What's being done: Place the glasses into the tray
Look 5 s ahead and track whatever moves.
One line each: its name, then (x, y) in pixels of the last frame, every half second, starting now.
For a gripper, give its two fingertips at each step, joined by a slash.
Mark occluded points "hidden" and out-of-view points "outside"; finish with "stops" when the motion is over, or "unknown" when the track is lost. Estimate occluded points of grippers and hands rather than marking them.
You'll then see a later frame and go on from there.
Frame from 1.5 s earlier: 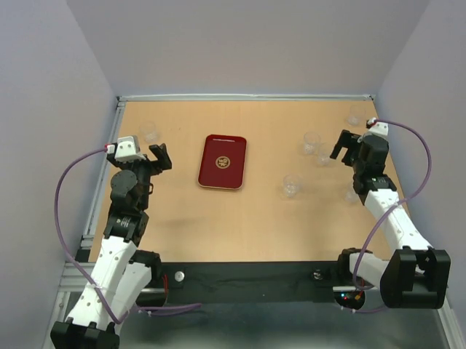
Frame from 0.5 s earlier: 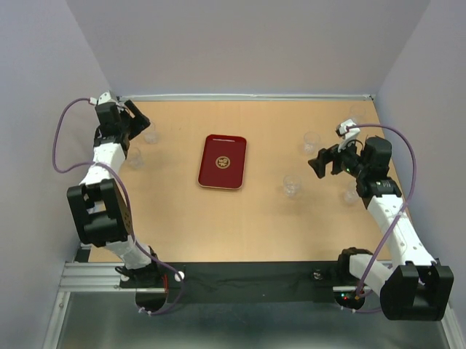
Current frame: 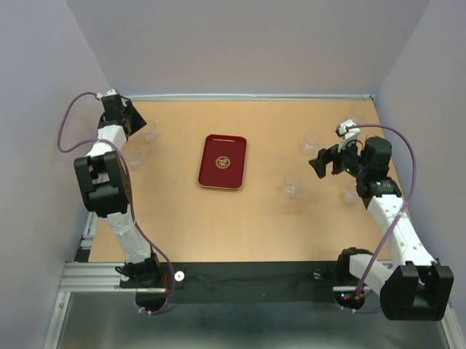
clear glass: (149, 132) (149, 132) (153, 131) (179, 122) (206, 123) (213, 129) (214, 135) stops
robot's left gripper: (135, 128)/(144, 122) (137, 131)/(142, 128) (142, 131)/(143, 131) (172, 119)/(172, 119) (199, 120)/(199, 120) (207, 127)/(207, 127) (208, 132)/(208, 132) (204, 133)/(213, 134) (182, 126)/(201, 128) (156, 150)/(180, 150) (156, 149)/(180, 150)
robot's right gripper: (309, 160)/(330, 148) (311, 159)/(332, 148) (312, 159)/(333, 147) (312, 159)/(334, 147) (312, 159)/(334, 147) (312, 159)/(334, 147) (313, 159)/(334, 147) (313, 159)/(335, 147) (307, 166)/(326, 151) (299, 173)/(311, 163) (294, 182)/(303, 177)

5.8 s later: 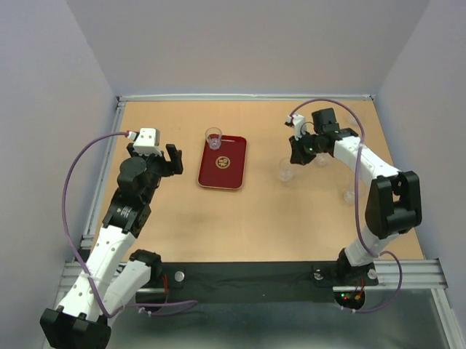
clear glass: (288, 169) (249, 154) (237, 143) (232, 137) stops
robot's left gripper: (157, 149)/(180, 150) (155, 149)/(178, 150) (154, 149)/(178, 149) (154, 149)/(178, 149) (154, 149)/(177, 149) (152, 150)/(176, 150) (146, 151)/(173, 149) (132, 154)/(154, 143) (129, 167)/(141, 150) (126, 164)/(131, 154) (130, 161)/(132, 158)
robot's right gripper: (291, 161)/(291, 161) (251, 144)/(251, 143) (238, 136)/(239, 136) (236, 131)/(237, 131) (231, 135)/(239, 129) (243, 137)/(254, 125) (277, 159)/(292, 142) (298, 170)/(314, 156) stops

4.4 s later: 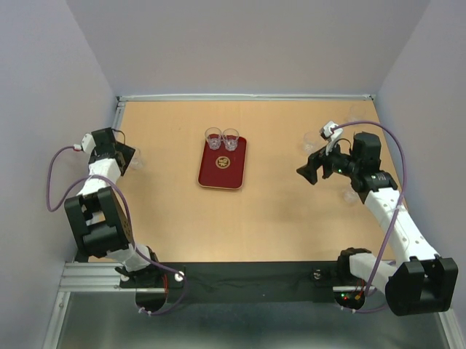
clear glass: (135, 158) (139, 155) (147, 152) (177, 144) (206, 152) (211, 149) stops
robot's left gripper: (125, 166)/(131, 153) (129, 161)/(131, 157) (137, 157)/(137, 157) (169, 144)/(169, 144) (198, 152)/(198, 152) (205, 147)/(205, 147) (206, 147)/(206, 147) (204, 146)/(208, 146) (197, 136)/(207, 135) (168, 140)/(190, 139) (156, 153)/(179, 153)
robot's right gripper: (296, 169)/(312, 154) (297, 169)/(312, 154) (297, 169)/(313, 154) (297, 168)/(313, 154) (298, 168)/(314, 154) (299, 168)/(315, 154) (299, 168)/(315, 154) (299, 168)/(315, 154) (301, 167)/(318, 153) (314, 162)/(333, 151) (321, 158)/(341, 156)

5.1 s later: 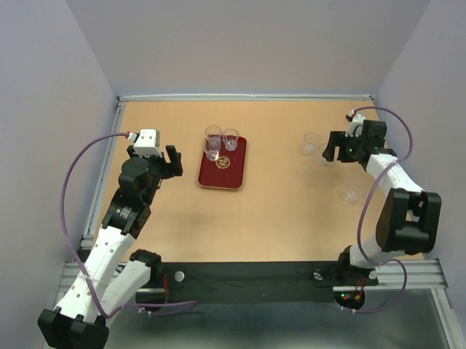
clear glass: (325, 154) (325, 154) (323, 152) (310, 153) (265, 160) (239, 159) (233, 155) stops
robot's right gripper: (323, 154)/(341, 154) (329, 145)/(337, 147) (332, 150)/(332, 150) (321, 147)/(322, 147) (268, 156)/(268, 155) (241, 153)/(241, 153) (235, 148)/(237, 146) (236, 148)/(241, 143) (246, 135)/(253, 129) (297, 124)/(305, 122) (315, 126)/(323, 127)

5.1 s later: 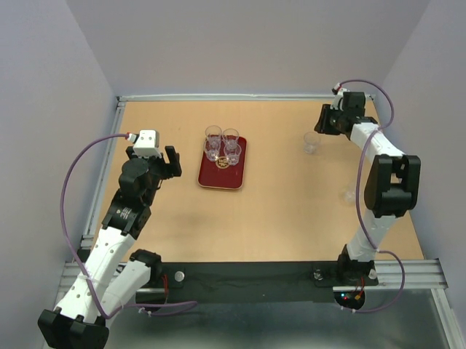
clear glass: (311, 142) (311, 142) (309, 142) (294, 148) (260, 156) (226, 167) (214, 165) (209, 163) stops
robot's right gripper: (315, 129)/(322, 130) (315, 137)/(320, 137) (316, 138)/(317, 138) (301, 142)/(302, 142) (265, 148)/(265, 148) (229, 157)/(229, 156) (216, 158)/(217, 158) (211, 156)/(212, 155) (211, 157)/(215, 151) (234, 139)/(239, 132) (315, 119)/(323, 117)

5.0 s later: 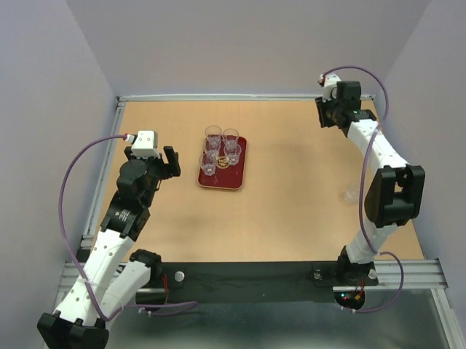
clear glass: hidden hidden (355, 115) (355, 115) hidden hidden (323, 138) (261, 163) (228, 171) stops
robot's right gripper: (319, 119)/(326, 117) (342, 116)/(350, 114) (345, 114)/(353, 112) (349, 115)/(357, 112) (352, 117)/(358, 115) (352, 120)/(352, 120) (321, 134)/(321, 134) (258, 166)/(258, 165) (224, 176)/(224, 175) (223, 171)/(223, 170) (222, 171)/(222, 167)

